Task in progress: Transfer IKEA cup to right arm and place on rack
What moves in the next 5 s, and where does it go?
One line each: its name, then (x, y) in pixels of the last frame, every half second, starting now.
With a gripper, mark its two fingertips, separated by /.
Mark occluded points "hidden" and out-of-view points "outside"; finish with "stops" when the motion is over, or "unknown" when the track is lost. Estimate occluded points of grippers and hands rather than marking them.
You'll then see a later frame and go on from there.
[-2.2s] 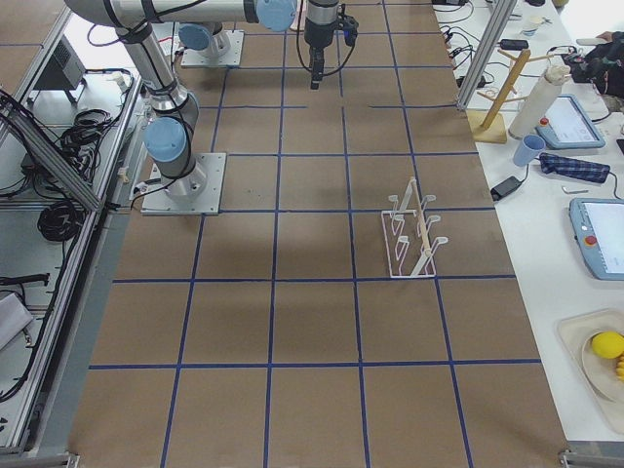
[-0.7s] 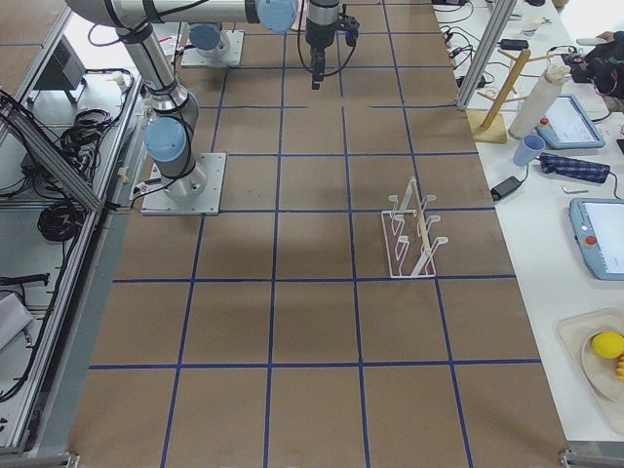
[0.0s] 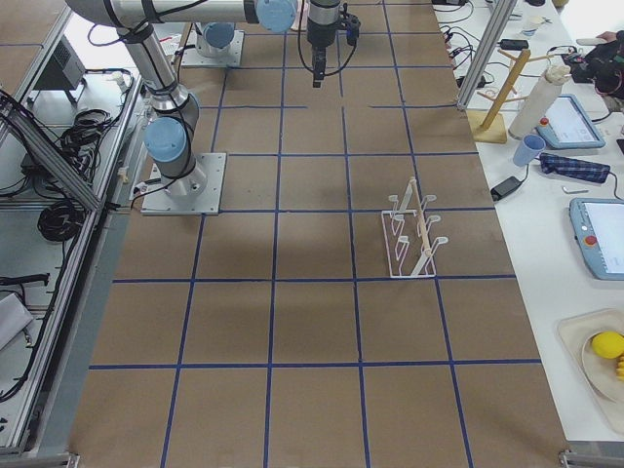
robot's left gripper: outside outside (334, 2)/(322, 9) (332, 7)/(323, 13) (328, 13)/(327, 14) (330, 9)/(330, 9) (331, 9)/(331, 9) (338, 17)/(338, 17) (338, 7)/(338, 6) outside outside
robot's right gripper: (315, 68)/(316, 88) (317, 39)/(317, 66) (319, 15)/(316, 45) (328, 4)/(322, 36) outside/(325, 19) outside/(329, 8) outside/(331, 4) outside outside/(334, 6) outside/(339, 12) outside/(337, 12)

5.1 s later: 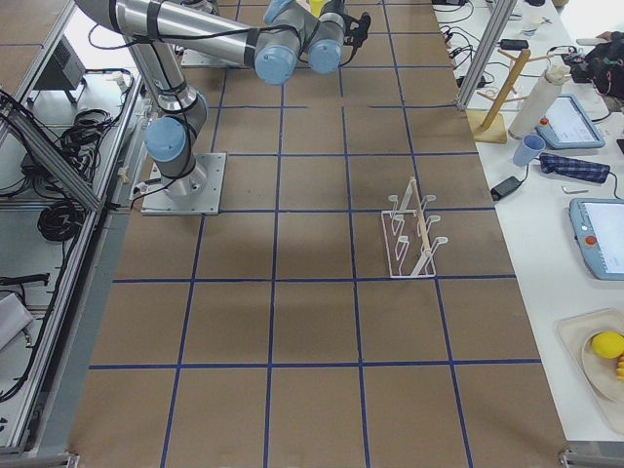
light blue cup: hidden hidden hidden hidden hidden hidden hidden (326, 89) (337, 107) (356, 140) (376, 173)
robot's left gripper: outside outside outside outside outside (328, 1)/outside (329, 4)/outside (331, 8)/(332, 2) outside/(334, 4) outside/(335, 1) outside
robot's right gripper: outside/(335, 11) outside/(333, 2) outside/(330, 0) outside outside outside outside/(349, 20) (346, 53)/(338, 76) (338, 109)/(337, 130) (364, 137)/(368, 155) (382, 159)/(388, 177)

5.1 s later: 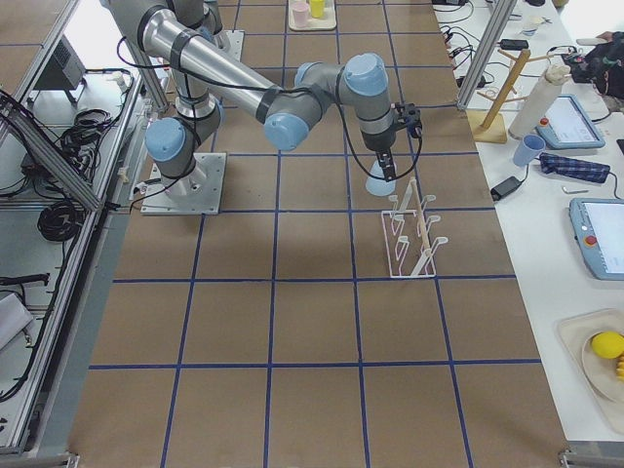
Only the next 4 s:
light blue cup: (380, 179) (385, 187) (386, 193) (387, 198) (388, 203) (389, 207) stops
robot's right gripper: (385, 163)/(390, 180) (392, 175)/(398, 192) (396, 181)/(402, 198) (394, 185)/(399, 202) (392, 189)/(397, 207) (390, 185)/(397, 211) (374, 161)/(378, 188) (344, 113)/(343, 137) (327, 79)/(325, 101)

